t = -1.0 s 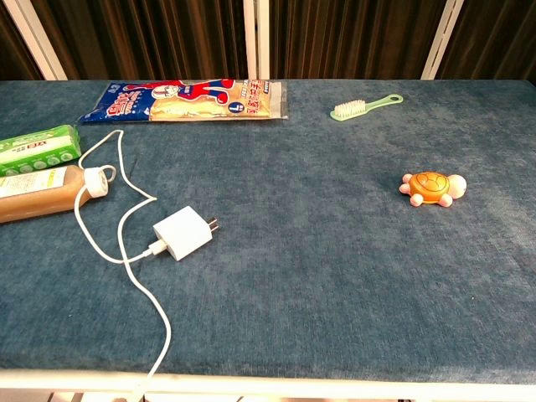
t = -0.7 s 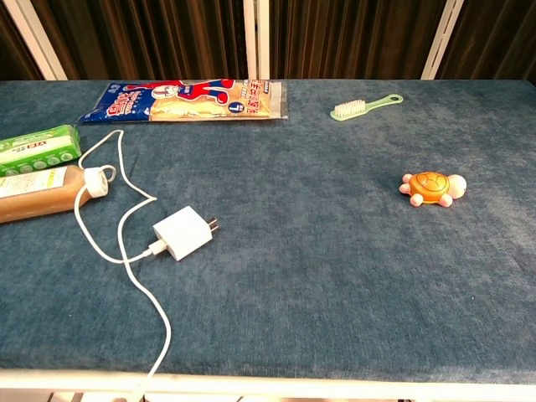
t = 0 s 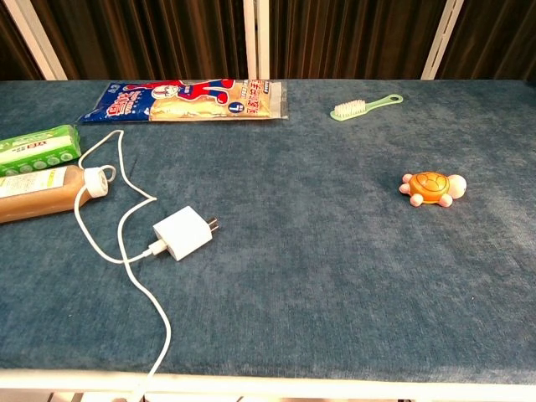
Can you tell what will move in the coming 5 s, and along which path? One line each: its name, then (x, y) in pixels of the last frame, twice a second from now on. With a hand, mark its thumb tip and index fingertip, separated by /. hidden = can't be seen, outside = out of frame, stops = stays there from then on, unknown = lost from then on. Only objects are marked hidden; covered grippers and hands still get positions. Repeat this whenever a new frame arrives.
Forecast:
right robot hand: outside (477, 197)/(442, 124) (439, 198)/(416, 166) (421, 193)/(407, 172) (424, 197)/(413, 175) (448, 197)/(415, 125) (437, 193)/(431, 177) (430, 192)/(428, 179) (452, 196)/(430, 153) (443, 201)/(429, 172) (430, 194)/(422, 173)

